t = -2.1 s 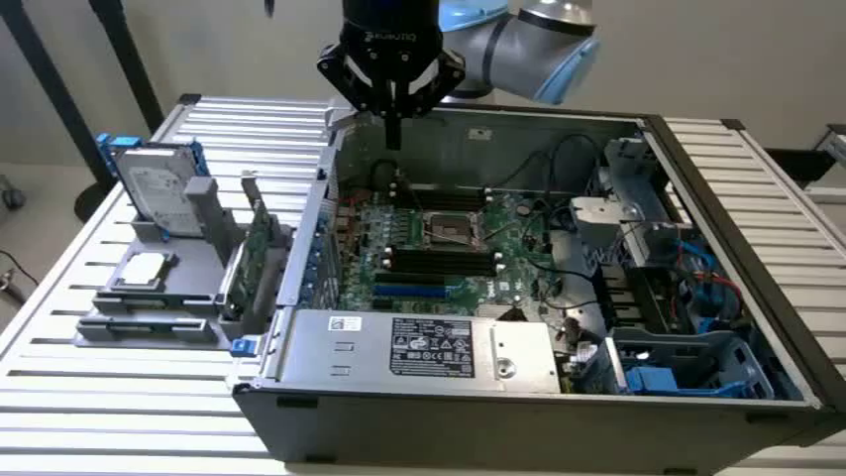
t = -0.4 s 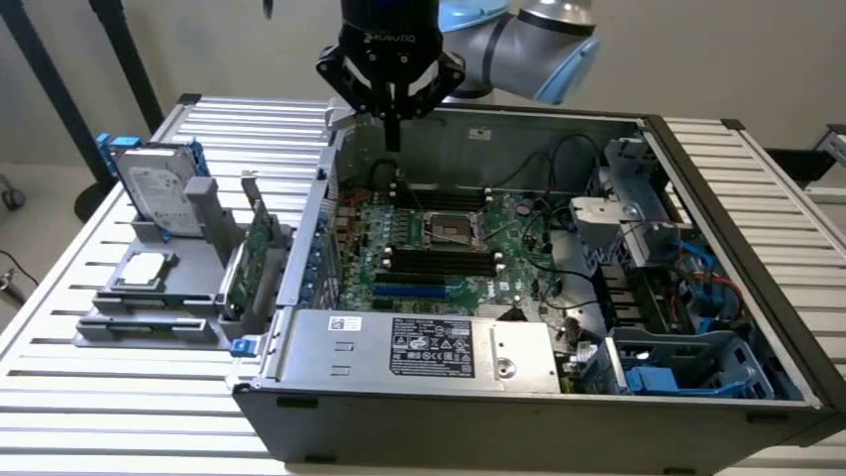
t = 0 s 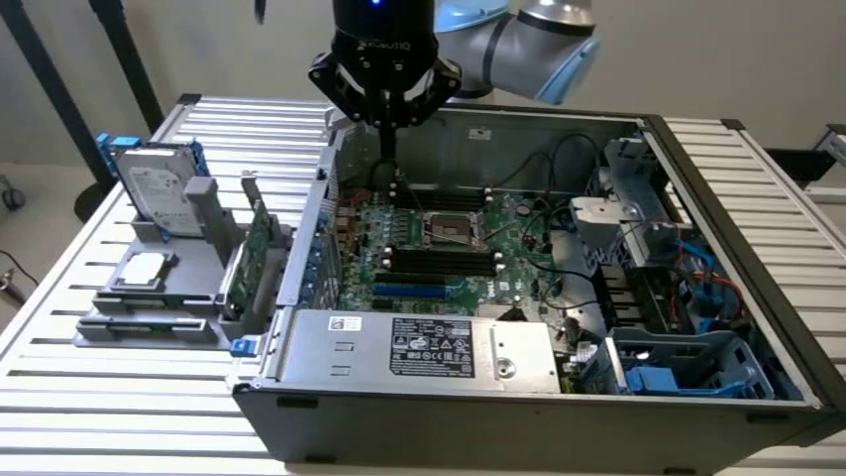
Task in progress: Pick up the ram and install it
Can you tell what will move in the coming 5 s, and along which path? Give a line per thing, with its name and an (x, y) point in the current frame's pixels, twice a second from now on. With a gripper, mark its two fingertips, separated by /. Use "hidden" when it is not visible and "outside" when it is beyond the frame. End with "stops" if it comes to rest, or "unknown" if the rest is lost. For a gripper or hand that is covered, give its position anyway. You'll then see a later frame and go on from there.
gripper: (390, 152)/(390, 152) (376, 159)/(375, 159) (356, 164)/(355, 164) (332, 167)/(331, 167) (306, 169)/(306, 169) (281, 172)/(281, 172) (258, 175)/(257, 175) (240, 180)/(239, 180) (220, 184)/(220, 184) (199, 189)/(199, 189) (179, 193)/(179, 193)

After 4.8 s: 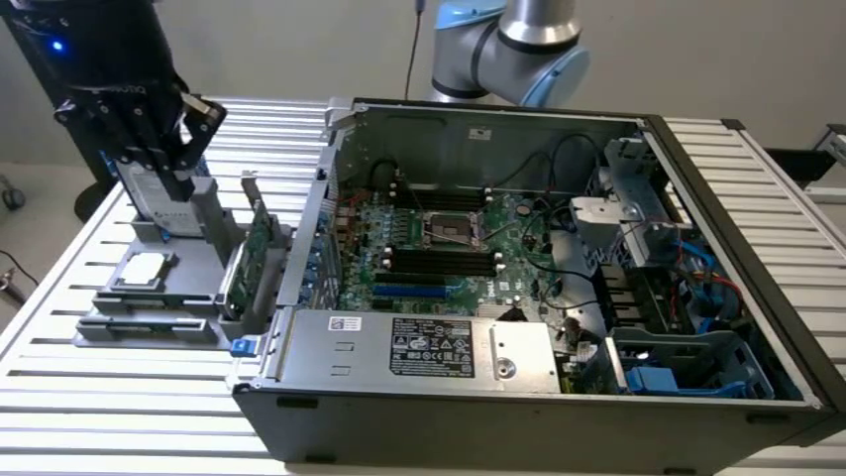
gripper: (187, 192)/(187, 192) (168, 196)/(167, 196) (150, 200)/(150, 200) (135, 203)/(134, 203) (120, 207)/(120, 207) (110, 210)/(109, 210) (102, 213)/(102, 213) stops

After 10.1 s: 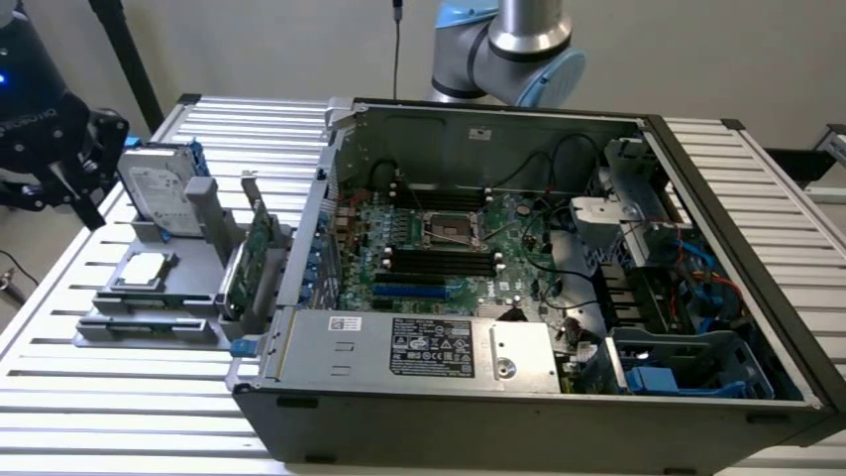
gripper: (96, 220)/(96, 220) (97, 221)/(96, 221) (97, 221)/(96, 221) (97, 222)/(96, 222) (97, 223)/(97, 223) (98, 224)/(97, 224) (97, 225)/(97, 225) (94, 226)/(93, 227) (92, 227)/(92, 228) (92, 227)/(92, 228) (99, 222)/(86, 236)

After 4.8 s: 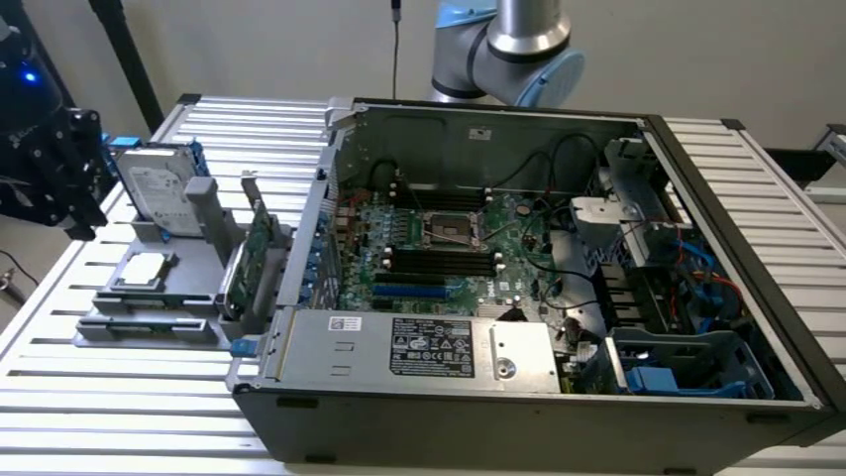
gripper: (94, 226)/(90, 231) (103, 223)/(86, 242) (110, 223)/(83, 255) (113, 232)/(86, 264) (115, 240)/(89, 273) (118, 246)/(92, 279) (118, 247)/(92, 280) (118, 247)/(92, 280) (117, 249)/(91, 282) (116, 255)/(90, 289) (118, 263)/(93, 298)

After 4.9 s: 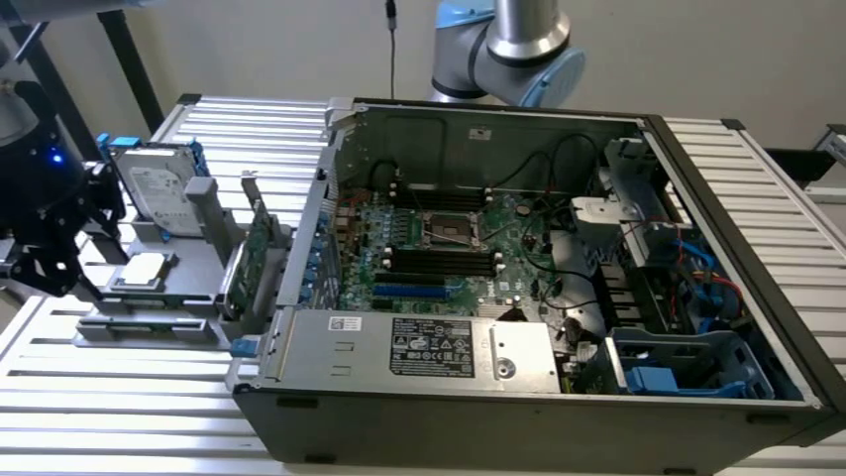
gripper: (117, 262)/(92, 296) (120, 269)/(96, 303) (124, 275)/(100, 309) (126, 280)/(103, 314) (128, 284)/(106, 318) (130, 286)/(109, 321) (132, 291)/(113, 325) (136, 294)/(117, 328) (139, 295)/(121, 330) (141, 299)/(124, 333) (144, 303)/(127, 337)

